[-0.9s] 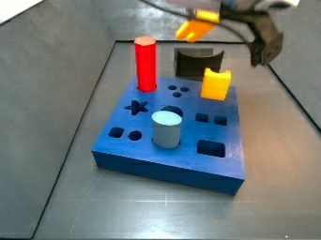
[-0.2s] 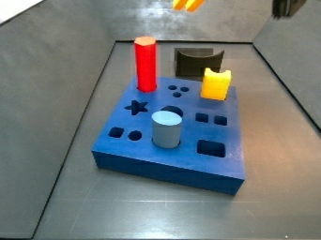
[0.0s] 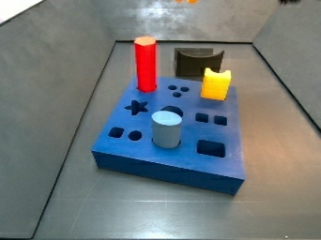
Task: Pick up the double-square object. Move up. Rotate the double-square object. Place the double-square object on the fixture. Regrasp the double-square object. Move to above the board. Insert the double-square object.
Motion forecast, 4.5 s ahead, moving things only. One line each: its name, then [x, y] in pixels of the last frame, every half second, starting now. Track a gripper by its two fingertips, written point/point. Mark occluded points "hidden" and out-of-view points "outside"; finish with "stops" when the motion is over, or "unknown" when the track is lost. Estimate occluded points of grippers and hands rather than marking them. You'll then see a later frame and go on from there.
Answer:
yellow double-square object: [192, 1] hidden hidden hidden [156, 0] [176, 11] [199, 34] [210, 65] [214, 76] [219, 76]
gripper: outside outside outside outside outside outside [218, 11]/[189, 10] [227, 50]/[201, 49] [229, 62]/[203, 60] [236, 61]/[210, 59]

